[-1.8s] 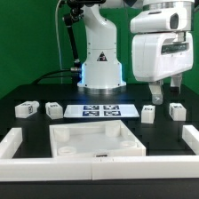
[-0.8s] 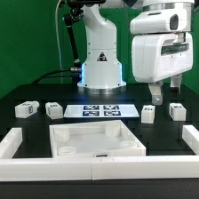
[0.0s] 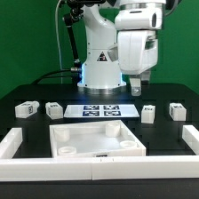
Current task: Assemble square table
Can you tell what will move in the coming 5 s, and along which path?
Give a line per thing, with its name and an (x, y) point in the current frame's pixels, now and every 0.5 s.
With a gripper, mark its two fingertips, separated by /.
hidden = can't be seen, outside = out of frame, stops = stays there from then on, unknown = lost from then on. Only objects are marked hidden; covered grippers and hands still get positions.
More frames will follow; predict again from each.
white square tabletop: (95, 141) (95, 141) (95, 141) (95, 141) (95, 141) (94, 141) (91, 141) (108, 141) (140, 142) (154, 143) (154, 143)
gripper: (143, 95)/(150, 89) (133, 96)/(138, 91) (97, 108)/(95, 103) (91, 115)/(91, 108) (74, 137)/(73, 127) (73, 133)/(73, 131) (73, 133)/(73, 132) (85, 133)/(85, 132) (126, 134)/(125, 133) (133, 133)/(132, 132) (134, 138)/(131, 128)

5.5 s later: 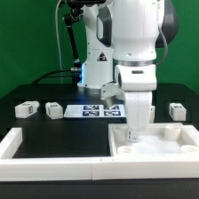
white table leg with tags: (178, 112) (178, 112) (178, 112) (178, 112) (178, 112) (178, 112) (178, 112) (178, 112) (178, 112) (178, 112) (178, 104)
gripper: (134, 139)/(131, 127) (139, 128)/(138, 116) (163, 110)/(171, 102) (160, 109)/(177, 103) (180, 101)/outside (171, 105)/(196, 103) (172, 104)/(197, 102) (172, 107)/(196, 105) (170, 110)/(192, 109) (176, 110)/(186, 109) (176, 101)/(187, 100)

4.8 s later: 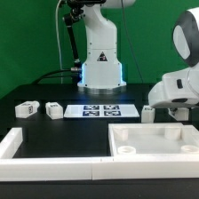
white table leg with tags: (179, 112) (177, 92) (176, 73) (178, 74) (193, 81) (192, 91) (189, 108) (190, 119) (193, 123) (196, 123) (194, 123)
gripper: (176, 110)/(186, 109) (168, 77)/(179, 76) (167, 71)/(180, 69) (168, 62)/(182, 60) (193, 65)/outside (186, 79)/outside (177, 97)/(192, 96) (180, 109)/(195, 108) (185, 112)/outside stops

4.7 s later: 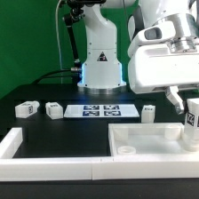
white table leg with tags: (197, 123) (193, 124) (191, 128) (192, 131) stops
gripper: (187, 111)/outside (184, 112)/(197, 110) (181, 115)/(195, 114) (182, 121)/(197, 120) (173, 122)/outside (171, 119)/outside (173, 113)/outside (169, 122)/outside (182, 128)/outside (187, 126)/outside (184, 125)/outside

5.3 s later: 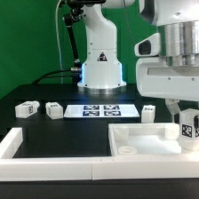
gripper: (182, 124)/(197, 126) (181, 124)/(191, 127) (175, 123)/outside (183, 126)/outside (187, 126)/outside (189, 125)/outside (186, 123)/(197, 130) (174, 124)/outside (176, 126)/outside (184, 126)/outside (187, 125)/outside

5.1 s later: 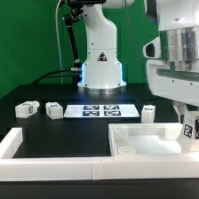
gripper: (189, 125)/outside (191, 125)/(197, 130) (184, 123)/outside (178, 123)/outside (186, 124)/outside (187, 123)/outside (192, 122)/(197, 128) (195, 122)/(194, 128) (195, 118)/(193, 130) (192, 93)/(192, 101) (191, 93)/(191, 101)

